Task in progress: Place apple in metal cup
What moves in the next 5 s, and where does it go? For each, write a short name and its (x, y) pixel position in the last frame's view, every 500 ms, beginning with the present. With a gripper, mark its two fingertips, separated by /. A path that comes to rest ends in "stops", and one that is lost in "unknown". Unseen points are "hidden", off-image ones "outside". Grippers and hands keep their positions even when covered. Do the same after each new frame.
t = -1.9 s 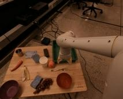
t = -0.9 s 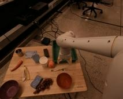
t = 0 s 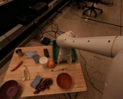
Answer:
robot's right gripper: (58, 62)/(70, 63) (58, 61)/(70, 62) (58, 61)/(67, 57) (60, 59)/(66, 52) (59, 61)/(64, 53) (60, 63)/(63, 54) (60, 63)/(62, 53) (60, 61)/(60, 53) (58, 63)/(55, 52) (54, 63)/(50, 53) (52, 64)/(49, 54)

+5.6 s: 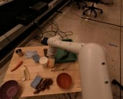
red-orange apple: (51, 64) (51, 64) (51, 64) (51, 61) (50, 53) (50, 49) (50, 48) (48, 48) (41, 44) (30, 40) (26, 44)
robot's right gripper: (50, 66)/(47, 56) (50, 67)/(47, 58) (50, 67)/(48, 61) (49, 62)/(49, 61) (48, 53)/(48, 52) (48, 48)/(47, 47) (48, 48)/(48, 47) (47, 48)/(47, 47) (38, 43)/(38, 43) (28, 40)/(27, 39) (24, 44)/(24, 43)

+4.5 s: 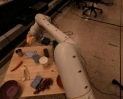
red-orange apple: (30, 40) (26, 44) (26, 46) (23, 45) (21, 45) (18, 46) (17, 47) stops
robot's right gripper: (28, 40)/(27, 39) (24, 44)/(24, 43) (23, 45)/(23, 45) (21, 44)/(21, 43) (18, 44)/(18, 44) (17, 45)/(16, 44) (15, 45)/(15, 45) stops

